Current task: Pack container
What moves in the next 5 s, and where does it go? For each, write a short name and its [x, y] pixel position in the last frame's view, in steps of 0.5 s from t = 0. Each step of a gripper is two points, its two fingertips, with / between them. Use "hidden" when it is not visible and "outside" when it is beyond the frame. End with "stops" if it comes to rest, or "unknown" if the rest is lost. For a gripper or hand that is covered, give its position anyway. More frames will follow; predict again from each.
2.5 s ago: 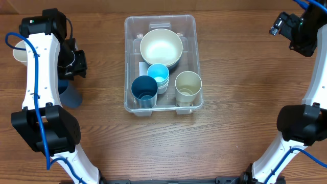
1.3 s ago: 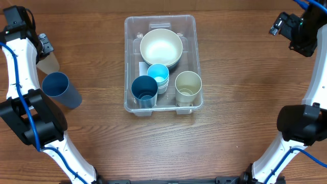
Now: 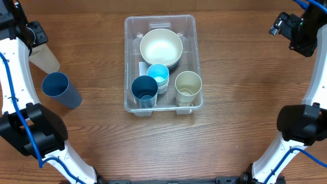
cream cup: [41, 55] [76, 36] [116, 14] [149, 21] [174, 63] [187, 85] stops
dark blue cup: [61, 89] hidden hidden hidden hidden [61, 89] [61, 89] [61, 89] [61, 89] [61, 89] [63, 83]
robot's left gripper: [31, 41]/[41, 37] [48, 50]/[48, 50] [55, 12]/[55, 12] [182, 48]/[182, 48] [190, 73]/[190, 73] [193, 81]/[193, 81] [189, 77]/[196, 85] [159, 59]/[173, 67] [53, 76]/[79, 72] [58, 84]/[79, 77] [78, 91]/[79, 91]

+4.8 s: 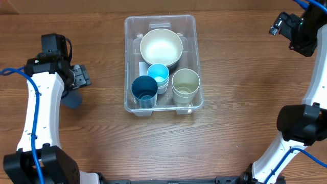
dark blue cup: [61, 89] [64, 75] [138, 61] [150, 70] [145, 85] [143, 88] stops
robot's left gripper: [61, 89]/[84, 81] [80, 84]/[80, 84] [154, 64]/[154, 64] [149, 85]/[149, 85] [152, 89]/[152, 89] [144, 90]/[152, 94] [138, 79]/[154, 87] [65, 44]/[105, 44] [12, 56]/[58, 47] [50, 71]/[88, 70] [69, 96]/[102, 97]

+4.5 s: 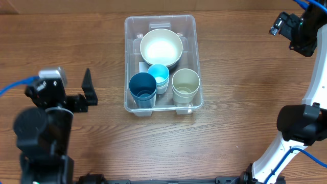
robot's left gripper: [50, 71]/[88, 70] [69, 96]/[102, 97] [83, 99]/[114, 105] [92, 105]/[120, 111] stops
robot's right gripper: [270, 33]/[294, 48] [270, 33]/[294, 48] [270, 33]/[294, 48] [270, 33]/[294, 48] [270, 33]/[294, 48] [270, 33]/[294, 48] [269, 33]/[293, 48] outside [278, 20]/[311, 28] [255, 84]/[282, 88] [242, 98]/[266, 101]

